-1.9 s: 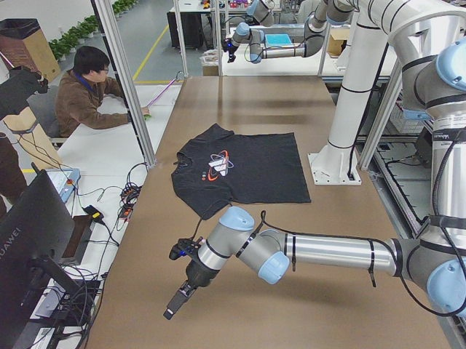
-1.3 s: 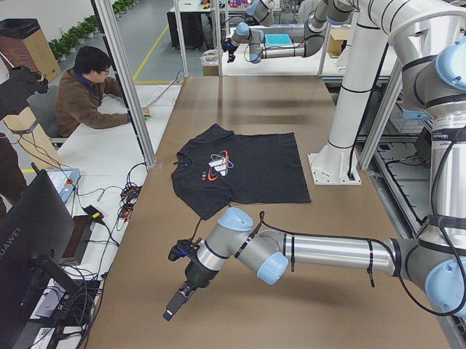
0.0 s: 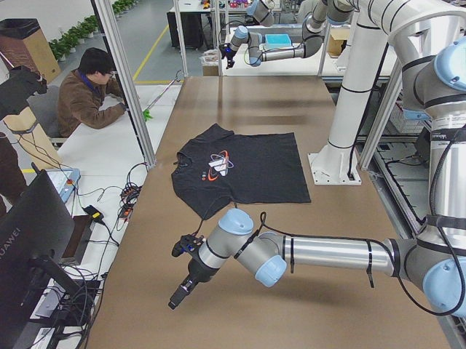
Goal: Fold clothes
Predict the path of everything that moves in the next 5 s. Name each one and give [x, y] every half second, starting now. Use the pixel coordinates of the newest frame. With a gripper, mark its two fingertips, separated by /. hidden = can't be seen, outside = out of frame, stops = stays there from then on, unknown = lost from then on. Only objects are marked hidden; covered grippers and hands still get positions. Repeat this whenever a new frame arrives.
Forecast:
left gripper: [169, 305]/[173, 309] [174, 275]/[179, 279] [186, 241]/[191, 245] [188, 222]/[194, 225] [183, 215]/[190, 218] [182, 213]/[188, 216] stops
right gripper: [226, 69]/[232, 68] [223, 75]/[228, 72] [219, 83]/[223, 81] [217, 96]/[221, 96] [215, 108]/[219, 112] [214, 115]/[218, 121] [215, 120]/[219, 124] [215, 123]/[219, 126] [215, 124]/[218, 126] [214, 122]/[216, 124] [212, 120]/[215, 122]

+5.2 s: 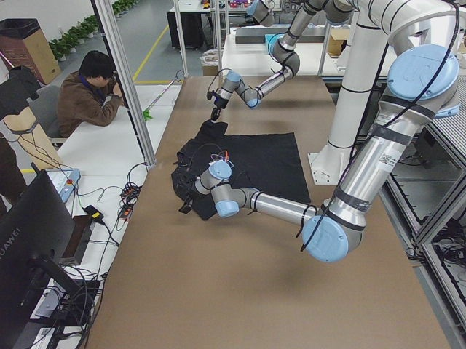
left gripper: [179, 211]/[186, 214] [178, 211]/[184, 214] [177, 211]/[183, 214] [184, 212]/[191, 215] [192, 213]/[198, 216] [198, 215]/[204, 218] [200, 219]/[206, 222] [202, 219]/[207, 221] [204, 211]/[208, 213] [205, 193]/[208, 195] [206, 176]/[209, 177]
right gripper: [212, 120]/[214, 121] [215, 129]/[217, 130] [217, 137]/[219, 138] [215, 134]/[217, 136] [213, 132]/[215, 133] stops

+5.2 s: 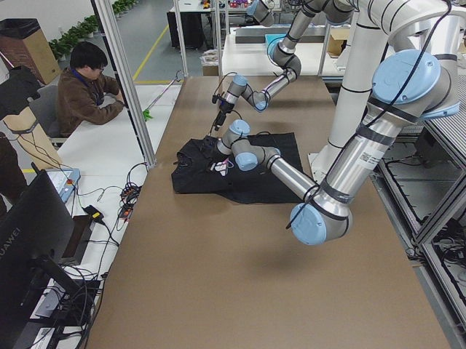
left gripper: [207, 170]/[209, 172] [206, 165]/[209, 166] [205, 159]/[209, 161] [206, 155]/[210, 157] [218, 163]/[223, 164] [230, 170]/[236, 172] [242, 176]/[247, 177] [253, 180]/[257, 182] [263, 185]/[267, 186] stops
right gripper: [214, 129]/[217, 131] [214, 129]/[217, 131] [214, 129]/[217, 131] [216, 128]/[218, 130] [228, 122]/[231, 124] [240, 117]/[243, 118] [253, 117]/[255, 119] [266, 121]/[267, 122] [278, 124]/[279, 126] [282, 127]/[284, 129] [286, 129]/[288, 131]

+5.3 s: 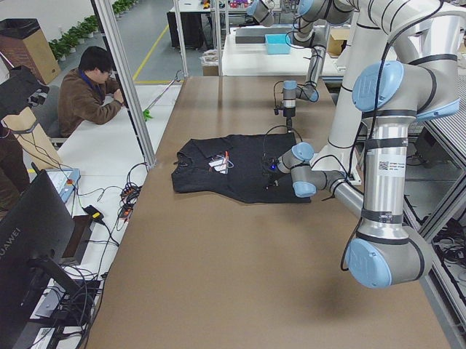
left gripper: [266, 188]/[270, 189] [267, 187]/[272, 188] [269, 186]/[273, 188] [280, 187]/[284, 188] [290, 191]/[295, 192] [297, 195]/[301, 198] [304, 200]/[308, 203] [306, 201]/[309, 204] [306, 199]/[309, 202] [305, 196]/[307, 198] [304, 192]/[305, 194]

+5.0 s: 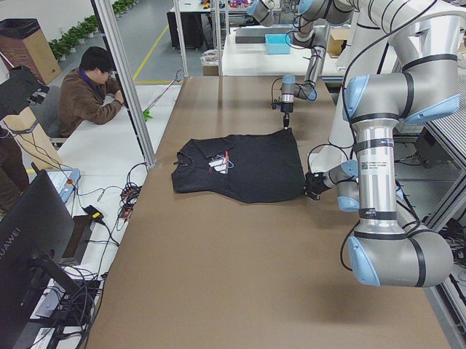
black printed T-shirt: [242, 166] [244, 162] [258, 157] [270, 154] [261, 156] [253, 158] [247, 156] [242, 156] [239, 156] [236, 156] [234, 156]
left gripper: [304, 192]/[305, 194] [304, 176]/[305, 179] [311, 171]/[313, 173] [316, 165]/[318, 168] [305, 162]/[306, 165] [291, 161]/[292, 163] [265, 166]/[267, 168] [252, 171]/[254, 173] [242, 173]/[243, 175] [232, 175]/[233, 178] [224, 176]/[226, 178]
right gripper: [285, 129]/[287, 129] [287, 121]/[289, 122] [296, 110]/[298, 110] [302, 100]/[304, 100] [284, 107]/[286, 107] [268, 112]/[270, 112] [255, 111]/[257, 111] [248, 108]/[250, 108] [239, 108]/[241, 108] [230, 110]/[232, 110] [223, 111]/[226, 112]

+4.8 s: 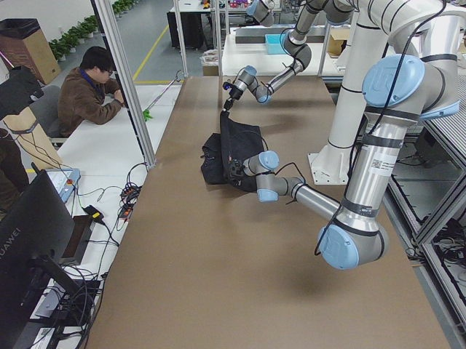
left gripper: [226, 177]/[227, 179] [222, 174]/[223, 176] [219, 174]/[220, 176] [217, 175]/[218, 177] [215, 177]/[216, 179] [214, 177]/[216, 179] [213, 174]/[215, 176] [213, 170]/[214, 172] [213, 169]/[216, 172] stops
right gripper: [224, 111]/[226, 111] [222, 113]/[224, 113] [221, 113]/[224, 114] [221, 113]/[223, 114] [220, 113]/[222, 114] [219, 112]/[222, 113] [218, 111]/[221, 111] [218, 109]/[220, 110] [222, 111]/[226, 112] [228, 114]/[233, 115] [232, 116]/[237, 116]

